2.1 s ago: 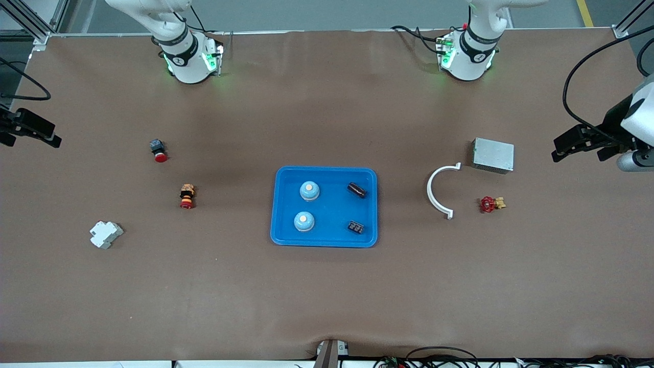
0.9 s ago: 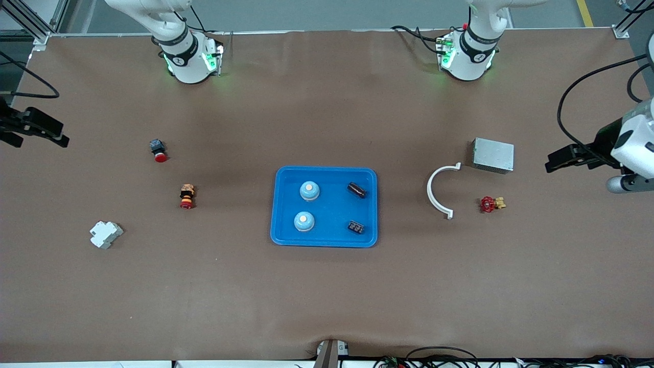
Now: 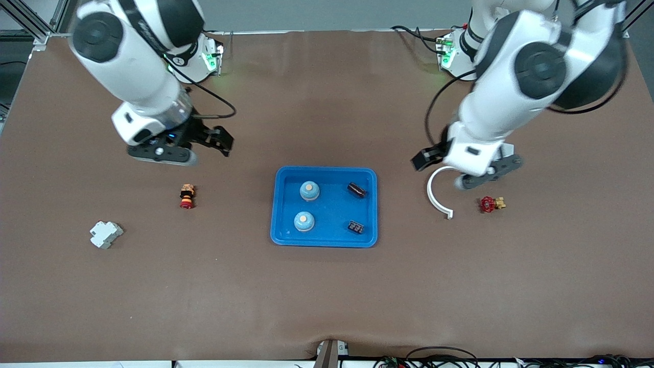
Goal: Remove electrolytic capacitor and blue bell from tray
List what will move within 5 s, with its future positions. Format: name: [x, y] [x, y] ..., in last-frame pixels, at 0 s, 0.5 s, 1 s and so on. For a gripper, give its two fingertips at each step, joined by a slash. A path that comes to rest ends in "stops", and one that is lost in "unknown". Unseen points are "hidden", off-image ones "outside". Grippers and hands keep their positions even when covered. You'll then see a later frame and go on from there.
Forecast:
light blue bell: [310, 190] [310, 190] hidden hidden hidden hidden hidden hidden hidden [297, 190] [252, 199]
robot's left gripper: [421, 168]/[454, 154] [374, 195]/[400, 177] [368, 213]/[385, 189] [357, 214]/[369, 189] [351, 218]/[360, 192] [352, 217]/[360, 192] [351, 215]/[359, 191] [350, 210]/[359, 186] [352, 208]/[358, 189] [354, 203]/[356, 196] [361, 205]/[364, 197]
robot's right gripper: [190, 149]/[225, 153] [230, 193]/[261, 196] [269, 185]/[296, 194] [289, 179]/[315, 189] [299, 181]/[322, 190] [300, 184]/[323, 193] [299, 184]/[323, 193] [302, 185]/[321, 192] [303, 184]/[319, 190] [287, 183]/[306, 187] [237, 197]/[257, 197]

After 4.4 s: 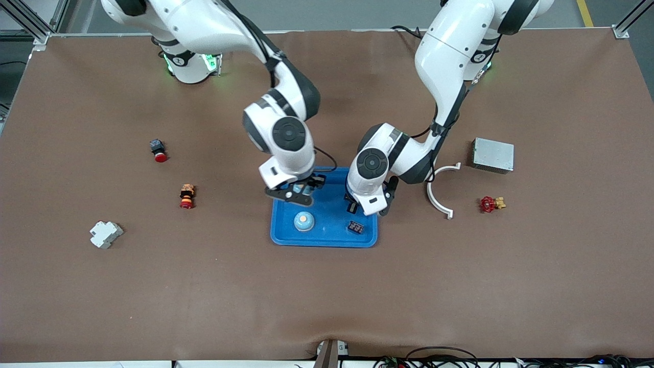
light blue bell: [304, 189] [259, 198] [214, 206] [177, 206] [152, 205] [138, 205] [145, 203] [147, 203] stops
dark brown cylindrical capacitor: hidden hidden [395, 192] [473, 193] [527, 201] [530, 216] [529, 219] [526, 222] stops
robot's left gripper: [353, 203]/[356, 196] [359, 206]/[362, 198] [393, 191]/[398, 183] [466, 192]/[474, 186] [539, 210]/[549, 206] [529, 223]/[538, 220] [527, 221]/[535, 219] [525, 231]/[533, 228] [522, 229]/[530, 226] [520, 230]/[534, 225] [532, 225]/[559, 214]
robot's right gripper: [294, 181]/[312, 186] [243, 195]/[264, 196] [200, 203]/[220, 201] [158, 208]/[177, 202] [134, 206]/[151, 199] [124, 206]/[141, 199] [134, 203]/[150, 196] [137, 203]/[153, 196] [137, 205]/[153, 198] stops

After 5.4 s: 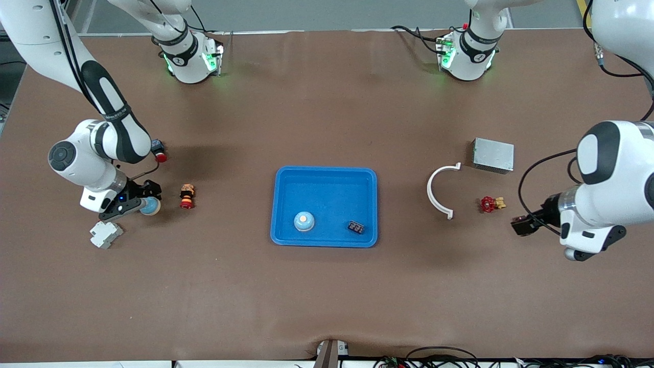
robot's left gripper: [515, 226]/[542, 209] [464, 223]/[487, 200] [406, 230]/[424, 204] [376, 240]/[388, 212] [365, 243]/[374, 215] [356, 237]/[367, 211] [352, 239]/[362, 215] stops
robot's right gripper: [134, 209]/[158, 198] [134, 208]/[158, 197] [140, 207]/[165, 197] [194, 193]/[222, 191] [259, 174]/[286, 179] [286, 185]/[312, 192] [294, 199]/[320, 207] [294, 210]/[319, 218] [292, 214]/[317, 222] stops

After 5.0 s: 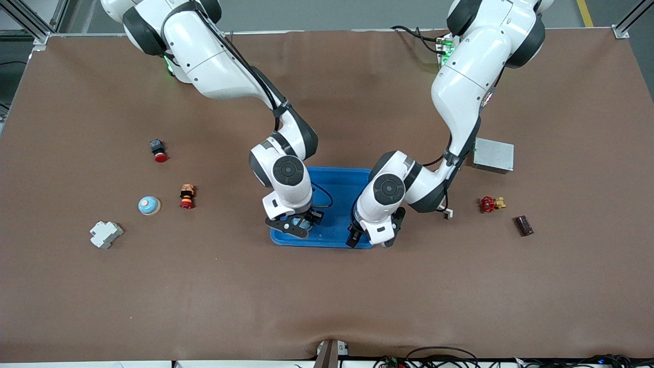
light blue bell: [304, 221] [299, 222] [270, 235] [233, 243] [203, 241] [175, 237] [151, 233] [141, 232] stops
small black capacitor with grey stripe: [356, 227] hidden hidden hidden hidden hidden [413, 215] [458, 201] [472, 200] [469, 202] [466, 204]
robot's left gripper: [351, 240]/[361, 217] [348, 238]/[358, 216] [349, 239]/[359, 216] [351, 235]/[357, 221] [352, 230]/[356, 222] [366, 228]/[370, 219] [414, 216]/[421, 207] [461, 200]/[470, 193] [473, 203]/[482, 199] [467, 207]/[476, 203] [463, 206]/[471, 202]
robot's right gripper: [295, 216]/[312, 222] [291, 213]/[308, 219] [263, 228]/[281, 231] [220, 242]/[239, 240] [190, 241]/[209, 237] [164, 240]/[181, 233] [132, 234]/[149, 225] stops

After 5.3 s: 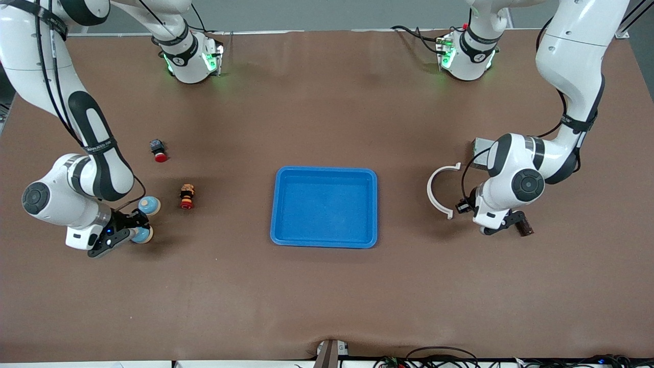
robot's left gripper: [462, 206]/[470, 202] [460, 205]/[469, 201] [459, 206]/[472, 200] [466, 210]/[491, 199] [513, 196]/[543, 188] [551, 176]/[584, 171] [595, 159]/[634, 154] [590, 158]/[633, 155] [587, 156]/[632, 153] [585, 148]/[632, 146] [598, 142]/[643, 139]
robot's right gripper: [131, 237]/[147, 227] [131, 237]/[146, 227] [128, 237]/[144, 227] [128, 237]/[144, 226] [129, 237]/[145, 227] [129, 238]/[145, 227] [125, 240]/[148, 225] [125, 240]/[148, 225] [126, 240]/[150, 225] [123, 236]/[148, 225] [111, 207]/[140, 201]

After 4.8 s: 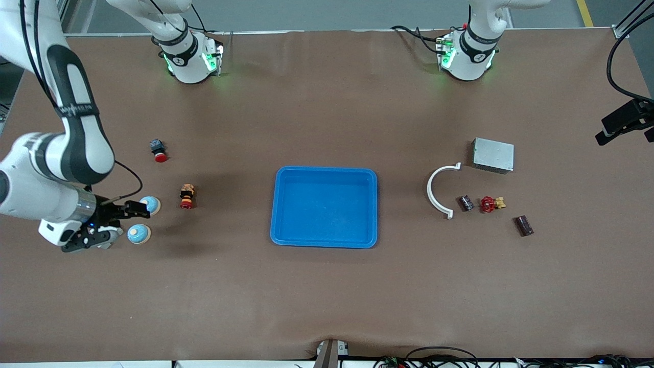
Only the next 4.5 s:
robot's left gripper: [598, 142]/[644, 139] [584, 146]/[628, 144] [583, 148]/[627, 146] [590, 149]/[634, 145] [590, 149]/[634, 146] [584, 148]/[628, 146] [583, 148]/[628, 145] [576, 148]/[620, 146] [565, 159]/[608, 158] [562, 143]/[604, 141]
robot's right gripper: [120, 224]/[148, 215] [89, 195]/[121, 191] [47, 182]/[87, 179] [35, 152]/[76, 152] [34, 149]/[75, 147] [32, 148]/[74, 145] [29, 143]/[70, 141] [28, 125]/[69, 123] stops

